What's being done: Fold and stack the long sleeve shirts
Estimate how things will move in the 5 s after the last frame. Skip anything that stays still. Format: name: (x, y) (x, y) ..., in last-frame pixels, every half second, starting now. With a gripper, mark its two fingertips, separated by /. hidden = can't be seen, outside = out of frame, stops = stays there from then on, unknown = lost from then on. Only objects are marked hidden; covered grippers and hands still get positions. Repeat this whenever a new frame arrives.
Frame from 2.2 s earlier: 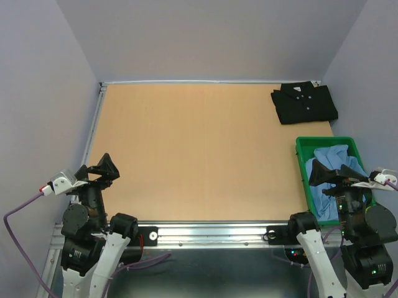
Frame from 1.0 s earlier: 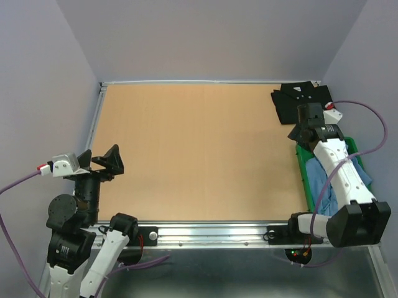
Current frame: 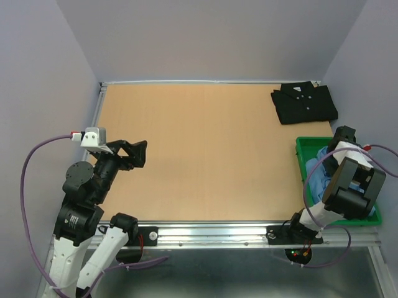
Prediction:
light blue long sleeve shirt: (338, 184) (312, 126) (286, 68) (187, 124) (172, 147) (172, 147) (174, 144) (178, 142) (181, 141) (185, 133) (189, 116)
robot's left gripper: (124, 139)/(147, 140) (129, 138)/(151, 139) (131, 137)/(152, 137) (129, 142)/(150, 138) (140, 150)/(158, 143) (145, 150)/(163, 142) (151, 151)/(168, 144) (158, 146)/(174, 143) (168, 143)/(177, 142) (159, 106)/(159, 106) (154, 83)/(154, 83)
robot's right gripper: (331, 176)/(331, 176) (361, 125)/(361, 125) (276, 59)/(276, 59) (191, 109)/(209, 107) (199, 121)/(213, 115) (193, 137)/(203, 128) (208, 125)/(208, 125) (227, 128)/(227, 128) (227, 131)/(227, 131) (239, 122)/(239, 122) (246, 125)/(246, 125)

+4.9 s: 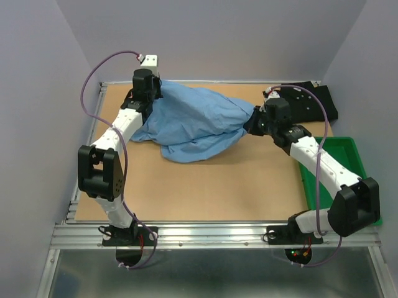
light blue long sleeve shirt: (190, 120) (184, 101) (162, 91) (186, 129) (192, 151) (192, 155) (194, 155) (194, 155) (194, 155) (195, 155) (198, 156)
robot's left gripper: (155, 86)/(155, 86) (123, 52)/(123, 52) (90, 19)/(90, 19) (153, 78)/(153, 78) (164, 104)/(164, 104) (146, 117)/(158, 112) (136, 114)/(145, 110) (143, 116)/(150, 114) (147, 112)/(148, 112) (135, 93)/(135, 93) (125, 85)/(139, 87)
robot's right gripper: (246, 125)/(246, 125) (242, 107)/(242, 107) (240, 96)/(240, 96) (251, 110)/(251, 110) (256, 119)/(256, 119) (260, 128)/(260, 128) (259, 130)/(259, 130) (258, 130)/(258, 130) (258, 130)/(258, 130) (262, 127)/(262, 127) (263, 130)/(263, 130)

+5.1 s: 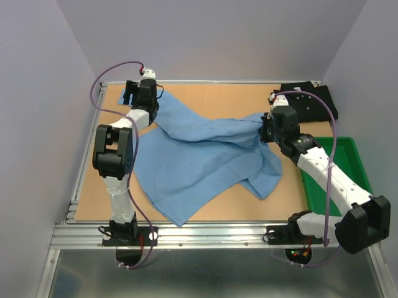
light blue long sleeve shirt: (198, 156) (206, 153) (214, 151) (207, 150) (204, 150) (203, 150) (203, 150) (206, 150) (206, 148) (195, 140) (193, 140)
robot's left gripper: (123, 96)/(139, 96) (132, 127)/(147, 120) (145, 155)/(159, 148) (137, 155)/(151, 149) (124, 143)/(139, 137) (145, 156)/(160, 151) (144, 165)/(160, 160) (142, 165)/(157, 160) (139, 162)/(154, 157) (131, 135)/(145, 129) (161, 138)/(179, 136)
robot's right gripper: (262, 130)/(262, 130) (260, 134)/(260, 134) (285, 121)/(287, 122) (271, 112)/(280, 115) (247, 124)/(256, 125) (240, 109)/(247, 107) (236, 116)/(243, 113) (242, 114)/(247, 112) (256, 116)/(261, 116) (254, 114)/(267, 115) (258, 151)/(270, 155)

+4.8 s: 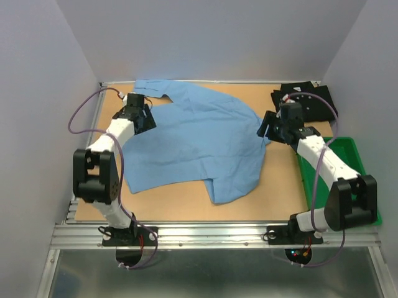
light blue long sleeve shirt: (193, 140) (193, 140) (193, 140) (193, 140) (193, 140) (191, 134) (187, 129) (187, 129) (187, 129) (187, 130) (189, 132)
robot's left gripper: (135, 133)/(152, 127) (197, 179)/(212, 189) (211, 197)/(222, 212) (214, 192)/(224, 204) (222, 199)/(222, 200) (222, 159)/(222, 159) (221, 132)/(221, 132) (222, 133)/(222, 133) (221, 132)/(221, 132) (220, 133)/(220, 133) (212, 141)/(213, 141)
robot's right gripper: (259, 133)/(271, 136) (258, 159)/(269, 163) (258, 157)/(270, 161) (259, 156)/(270, 160) (259, 156)/(270, 160) (260, 156)/(271, 160) (254, 153)/(265, 155) (233, 150)/(240, 150) (226, 148)/(232, 148) (228, 150)/(228, 150) (235, 152)/(235, 152)

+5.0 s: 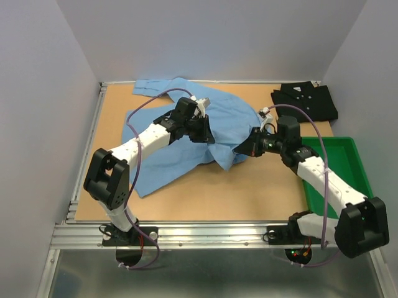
light blue long sleeve shirt: (188, 132) (193, 135) (194, 136) (195, 136) (195, 136) (197, 131) stops
robot's left gripper: (213, 141)/(213, 141) (184, 141)/(198, 141) (161, 155)/(176, 152) (153, 159)/(167, 155) (149, 157)/(163, 151) (148, 144)/(161, 137) (130, 153)/(143, 142) (131, 182)/(142, 170) (134, 176)/(137, 173) (136, 174)/(136, 174) (136, 172)/(136, 172)
robot's right gripper: (235, 150)/(235, 150) (252, 164)/(252, 164) (260, 165)/(269, 166) (247, 133)/(256, 134) (239, 136)/(249, 136) (239, 130)/(249, 130) (244, 115)/(263, 118) (251, 133)/(270, 136) (252, 137)/(271, 141) (251, 148)/(268, 155) (253, 168)/(269, 176)

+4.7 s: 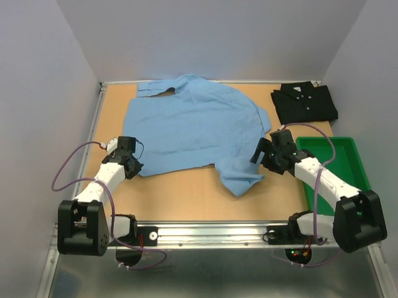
robot's left gripper: (136, 172)/(136, 172) (136, 171)/(136, 171) (136, 170)/(136, 170) (133, 166)/(133, 166) (131, 156)/(131, 156) (133, 153)/(134, 152) (127, 147)/(140, 138) (126, 146)/(140, 136) (139, 154)/(153, 148) (142, 152)/(156, 146) (143, 151)/(157, 145)
robot's right gripper: (253, 161)/(269, 169) (250, 167)/(264, 176) (246, 164)/(253, 169) (257, 169)/(257, 169) (255, 140)/(255, 140) (249, 136)/(249, 136) (244, 122)/(255, 125) (251, 129)/(267, 133) (252, 171)/(266, 176) (253, 172)/(253, 172) (239, 121)/(239, 121)

